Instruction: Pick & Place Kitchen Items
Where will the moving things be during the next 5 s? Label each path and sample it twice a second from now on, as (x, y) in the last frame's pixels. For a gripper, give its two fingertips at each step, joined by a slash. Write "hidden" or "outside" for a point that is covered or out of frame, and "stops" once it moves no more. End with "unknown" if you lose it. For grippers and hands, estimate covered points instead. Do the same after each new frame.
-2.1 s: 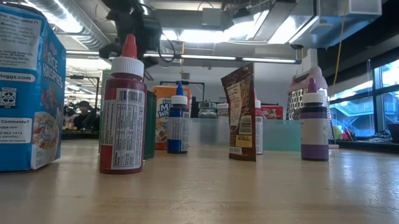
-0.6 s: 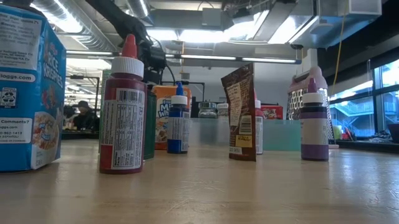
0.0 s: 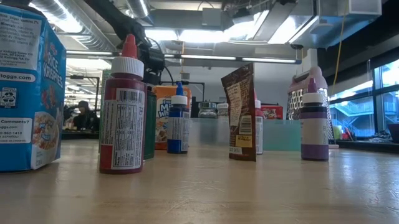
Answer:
robot's left gripper: (135, 116)/(129, 115) (137, 111)/(131, 111) (137, 111)/(131, 110) (137, 111)/(131, 110) (135, 111)/(129, 111) (140, 90)/(133, 90) (149, 32)/(142, 30) outside outside (149, 7)/outside (152, 14)/(146, 3)
robot's right gripper: outside/(281, 4) outside/(281, 4) outside/(282, 3) outside/(283, 3) outside/(282, 3) outside/(280, 2) outside outside outside outside outside

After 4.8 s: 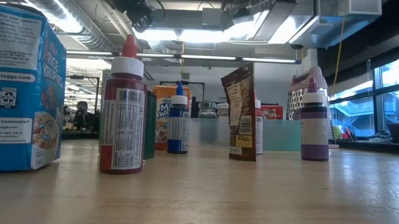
robot's left gripper: (151, 11)/(144, 1) (155, 21)/(148, 4) (156, 51)/(148, 41) (162, 53)/(153, 44) (160, 53)/(151, 40) (163, 73)/(157, 61) (168, 72)/(164, 58) (166, 77)/(163, 64) (167, 90)/(160, 81) (160, 102)/(153, 96) (165, 101)/(159, 95)

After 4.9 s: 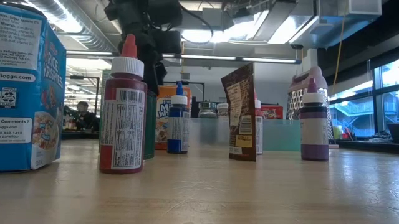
orange Mini-Wheats cereal box: (171, 118) (171, 118) (171, 118) (171, 118) (170, 108) (179, 66) (223, 4) (232, 0) stops
robot's left gripper: (163, 102)/(157, 96) (164, 100)/(160, 96) (163, 100)/(160, 96) (162, 100)/(160, 97) (162, 86)/(161, 82) (172, 48)/(171, 44) outside outside outside outside outside

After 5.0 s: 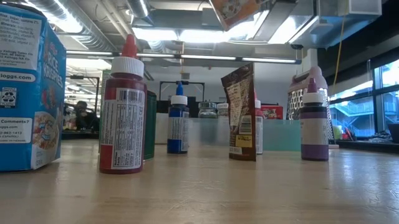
orange Mini-Wheats cereal box: (229, 0) (229, 0) (229, 0) (230, 0) (241, 3) (272, 4) hidden (322, 2) (291, 53) (280, 71) (269, 89)
robot's left gripper: outside outside outside outside outside outside (190, 9)/(189, 2) (186, 11)/(184, 5) stops
robot's right gripper: outside outside outside outside outside outside outside outside (289, 33)/(291, 38) (274, 64)/(278, 68) (267, 77)/(269, 80)

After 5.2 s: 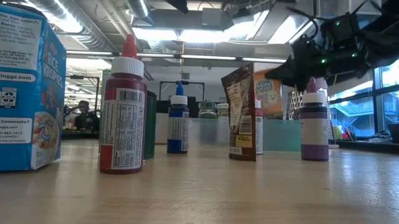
orange Mini-Wheats cereal box: (265, 96) (262, 111) (257, 119) (253, 121) stops
robot's left gripper: (186, 14)/(185, 7) (185, 17)/(185, 10) (185, 18)/(185, 9) (180, 21)/(179, 13) (180, 22)/(179, 14) (180, 22)/(179, 14) (180, 21)/(179, 13) (180, 21)/(178, 12) (179, 18)/(176, 9) (179, 17)/(176, 7) (185, 14)/(182, 4)
robot's right gripper: (263, 77)/(265, 81) (259, 95)/(260, 98) (252, 104)/(253, 106) (243, 105)/(243, 108) (243, 106)/(244, 109) (242, 100)/(243, 106) (243, 78)/(240, 86) (253, 44)/(246, 53) outside outside outside

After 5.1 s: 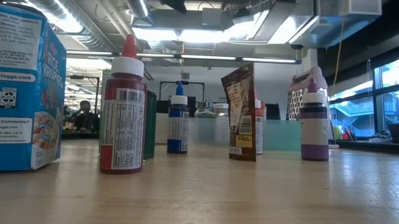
robot's left gripper: (184, 14)/(182, 4) (182, 12)/(179, 1) (180, 12)/outside (175, 14)/(173, 2) (176, 14)/(172, 3) (176, 14)/(172, 3) (175, 14)/(173, 3) (175, 14)/(173, 2) (176, 12)/(172, 1) (175, 13)/(172, 1) (171, 15)/(167, 4)
robot's right gripper: outside outside outside outside outside outside outside outside outside outside outside/(339, 2)

